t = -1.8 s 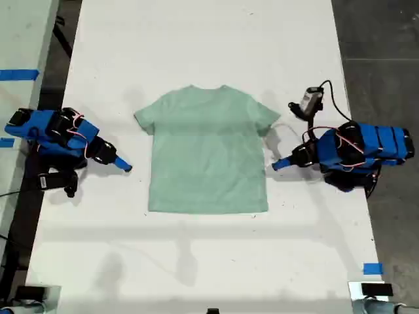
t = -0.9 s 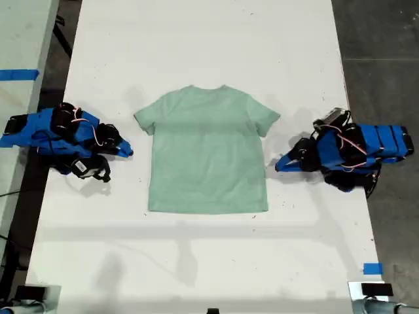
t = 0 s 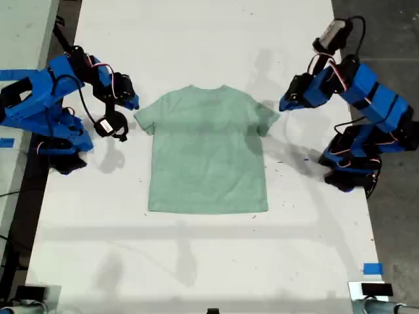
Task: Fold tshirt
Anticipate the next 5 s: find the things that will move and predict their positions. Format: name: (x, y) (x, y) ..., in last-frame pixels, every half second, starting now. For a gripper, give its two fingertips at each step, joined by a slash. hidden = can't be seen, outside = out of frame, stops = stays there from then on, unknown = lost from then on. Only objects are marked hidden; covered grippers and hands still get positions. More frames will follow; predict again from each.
left gripper: (137, 107)/(133, 109) (139, 88)/(134, 91) (140, 91)/(135, 92) (140, 92)/(136, 93) (141, 92)/(136, 93) (141, 93)/(137, 94) (143, 95)/(138, 95) (149, 96)/(139, 96) (164, 104)/(142, 101) (160, 105)/(144, 103) (152, 104)/(145, 105)
right gripper: (280, 108)/(283, 110) (280, 89)/(283, 90) (268, 103)/(283, 105) (262, 111)/(281, 113) (265, 109)/(274, 109) (249, 110)/(258, 110) (206, 115)/(227, 118) (213, 107)/(242, 111) (218, 111)/(247, 114) (223, 116)/(251, 118) (228, 120)/(256, 122)

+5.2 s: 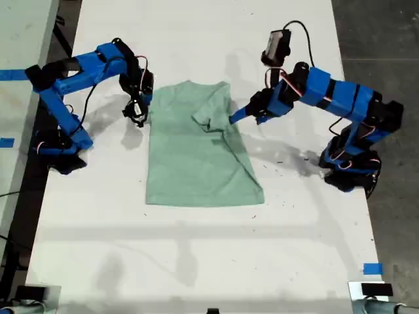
mint green t-shirt: (198, 147) (202, 149) (206, 152) (205, 152) (205, 152) (205, 152) (205, 152) (212, 153) (212, 154) (205, 150) (203, 150)
left gripper: (148, 104)/(145, 106) (183, 113)/(172, 113) (218, 122)/(198, 120) (187, 131)/(165, 127) (168, 139)/(143, 134) (166, 146)/(140, 141) (164, 153)/(137, 148) stops
right gripper: (230, 121)/(257, 123) (234, 122)/(261, 125) (238, 122)/(264, 126) (246, 131)/(273, 135) (250, 143)/(276, 145) (246, 159)/(271, 158) (242, 175)/(266, 171) (254, 178)/(258, 178) (245, 175)/(248, 176) (221, 171)/(227, 173) (205, 171)/(224, 172)

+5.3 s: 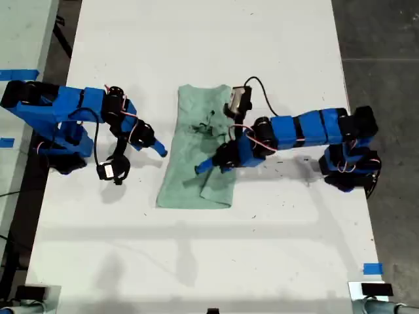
left gripper: (165, 155)/(139, 150) (166, 163)/(148, 160) (167, 170)/(156, 170) (168, 178)/(165, 180) (168, 170)/(165, 172) (198, 177)/(190, 180) (205, 177)/(187, 175) (185, 168)/(159, 162) (157, 156)/(128, 153) (149, 154)/(120, 154) (172, 169)/(145, 166)
right gripper: (196, 171)/(222, 172) (201, 171)/(227, 172) (206, 172)/(232, 172) (211, 173)/(237, 172) (215, 172)/(240, 172) (221, 170)/(244, 171) (224, 169)/(247, 171) (236, 165)/(258, 167) (260, 157)/(280, 162) (264, 159)/(282, 164) (234, 173)/(255, 174)

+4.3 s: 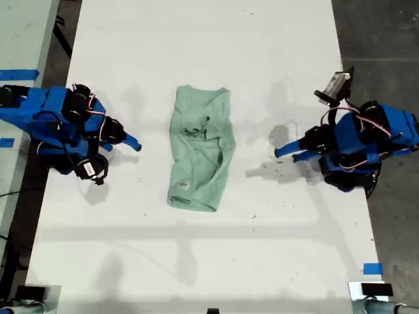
mint green t-shirt: (201, 148) (201, 148) (201, 148) (201, 148) (200, 148) (200, 156) (200, 169) (204, 142) (204, 134) stops
left gripper: (139, 148)/(110, 150) (163, 163)/(135, 162) (186, 178)/(160, 173) (192, 185)/(173, 181) (186, 187)/(178, 187) (186, 189)/(182, 191) (188, 191)/(184, 193) (190, 126)/(184, 126) (193, 119)/(175, 114) (169, 96)/(153, 94) (136, 128)/(131, 132)
right gripper: (276, 153)/(293, 160) (246, 167)/(266, 170) (216, 181)/(239, 181) (207, 189)/(225, 188) (212, 193)/(220, 192) (217, 193)/(220, 194) (222, 192)/(225, 194) (225, 134)/(229, 136) (219, 136)/(223, 137) (237, 129)/(256, 127) (275, 150)/(280, 153)

